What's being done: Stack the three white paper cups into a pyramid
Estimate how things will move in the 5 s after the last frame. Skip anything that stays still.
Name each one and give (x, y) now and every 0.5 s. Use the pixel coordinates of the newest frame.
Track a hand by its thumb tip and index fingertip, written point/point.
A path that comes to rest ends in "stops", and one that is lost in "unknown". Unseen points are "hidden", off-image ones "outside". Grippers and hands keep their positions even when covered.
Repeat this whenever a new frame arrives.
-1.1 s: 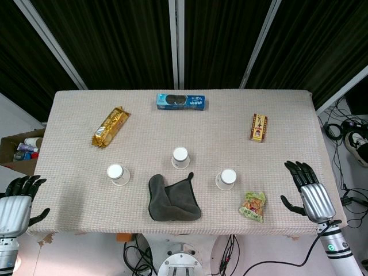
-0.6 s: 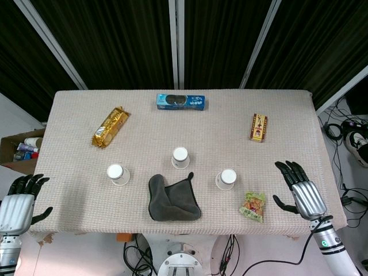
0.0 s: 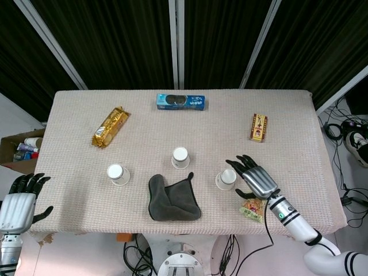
white paper cup: (226, 179) (226, 179) (216, 163) (195, 156) stops
white paper cup: (181, 158) (181, 158) (181, 158) (177, 158) (173, 157) stops
white paper cup: (118, 174) (118, 174) (118, 174) (118, 174) (118, 174) (118, 174) (118, 174) (118, 174) (119, 173) (124, 168) (151, 155)
left robot hand: (53, 207)/(50, 178) (51, 207)/(49, 178) (53, 208)/(50, 178) (50, 209)/(48, 179) (50, 209)/(47, 180) (53, 207)/(51, 177) (82, 193)/(86, 163) (109, 184)/(117, 158) (115, 179)/(123, 160) (120, 175)/(125, 158) (145, 162)/(153, 145)
right robot hand: (236, 190)/(226, 160) (231, 185)/(223, 168) (220, 168)/(212, 152) (197, 161)/(190, 145) (194, 162)/(187, 147) (197, 163)/(186, 138) (223, 158)/(213, 131) (274, 167)/(271, 135) (281, 172)/(280, 140) (284, 172)/(284, 141) (293, 172)/(295, 140)

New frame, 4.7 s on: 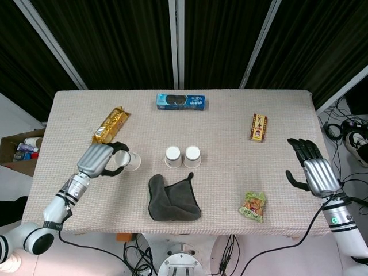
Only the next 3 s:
white paper cup: (128, 160) (167, 152) (179, 149) stops
left robot hand: (123, 168)/(128, 150) (160, 159)/(169, 142) (176, 155)/(185, 138) (180, 154)/(189, 137) (179, 155)/(189, 137) (177, 157)/(190, 132) (143, 146)/(151, 113)
right robot hand: (287, 171)/(287, 140) (297, 172)/(301, 140) (302, 174)/(306, 141) (304, 175)/(309, 142) (305, 175)/(310, 143) (305, 175)/(311, 143) (305, 178)/(310, 146)

